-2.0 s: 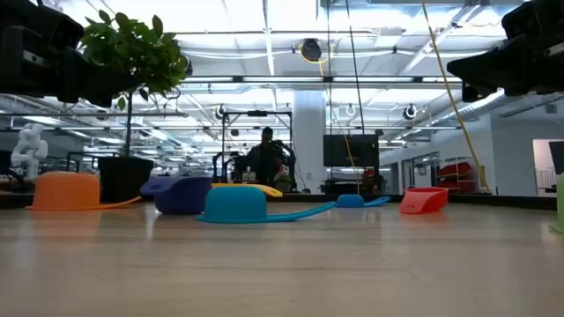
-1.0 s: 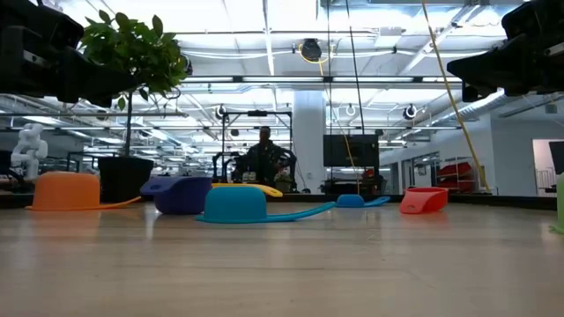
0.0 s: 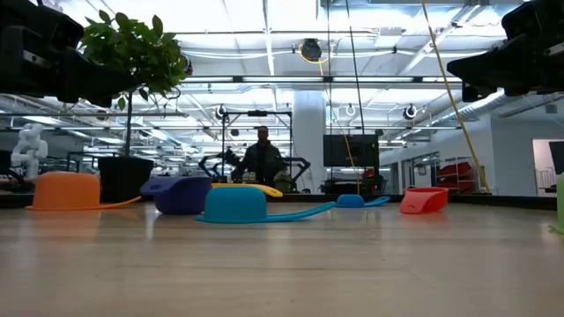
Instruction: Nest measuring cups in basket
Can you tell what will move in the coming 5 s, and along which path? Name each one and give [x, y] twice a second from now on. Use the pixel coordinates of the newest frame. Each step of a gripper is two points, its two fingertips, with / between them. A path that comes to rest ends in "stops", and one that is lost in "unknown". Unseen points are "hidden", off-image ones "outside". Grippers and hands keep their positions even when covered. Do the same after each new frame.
robot's left gripper: [136, 83]/[133, 82] [136, 83]/[133, 82] [136, 83]/[133, 82] [136, 83]/[133, 82] [137, 77]/[134, 75] [137, 56]/[135, 55] [133, 28]/[131, 25] outside [180, 43]/[180, 41] [191, 99]/[191, 98] [165, 132]/[166, 131]
robot's right gripper: [451, 83]/[451, 83] [451, 83]/[451, 83] [451, 83]/[451, 83] [451, 83]/[451, 83] [451, 83]/[451, 83] [451, 83]/[451, 83] [451, 83]/[451, 83] [441, 78]/[441, 78] [429, 66]/[429, 66] [427, 67]/[427, 67] [421, 89]/[421, 89]

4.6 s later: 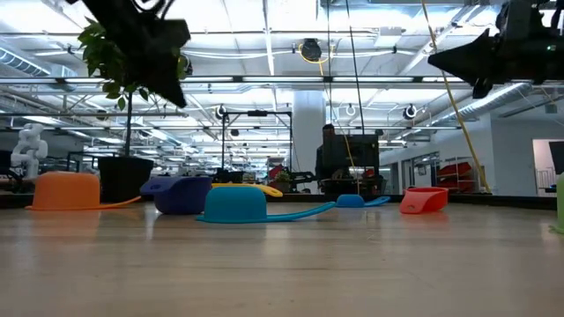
orange measuring cup: [72, 193] [72, 193] [72, 193] [72, 193] [72, 193] [72, 193] [80, 184] [98, 160] [149, 95] [183, 65] [212, 49]
robot's left gripper: [182, 108]/[183, 107] [154, 141]/[155, 141] [138, 165]/[140, 168] [127, 185]/[131, 192] [127, 198]/[129, 207] [127, 207]/[127, 215] [134, 206]/[134, 206] [153, 172]/[153, 172] [209, 63]/[209, 63] outside outside
robot's right gripper: [426, 68]/[426, 68] [421, 98]/[421, 98] [421, 112]/[421, 112] [421, 113]/[421, 113] [419, 112]/[419, 112] [418, 114]/[418, 114] [415, 100]/[415, 100] [415, 83]/[415, 83] [394, 43]/[394, 43] outside outside/[289, 3]

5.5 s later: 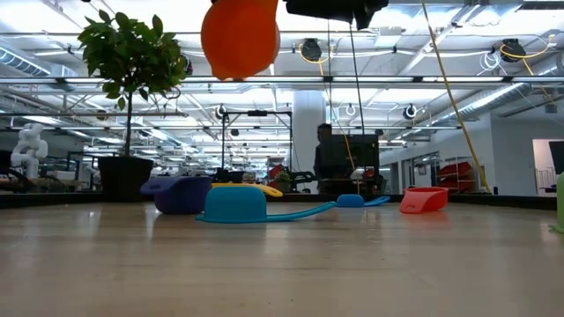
orange measuring cup: [241, 33] [244, 34] [250, 36] [282, 24] [321, 4] hidden hidden hidden hidden hidden hidden
robot's right gripper: outside/[286, 6] outside outside outside outside outside outside outside outside outside outside

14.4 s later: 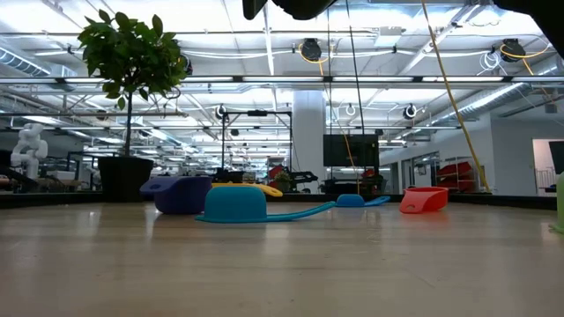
robot's right gripper: outside outside outside outside outside outside [245, 13]/[250, 25] [132, 10]/[147, 20] outside outside outside

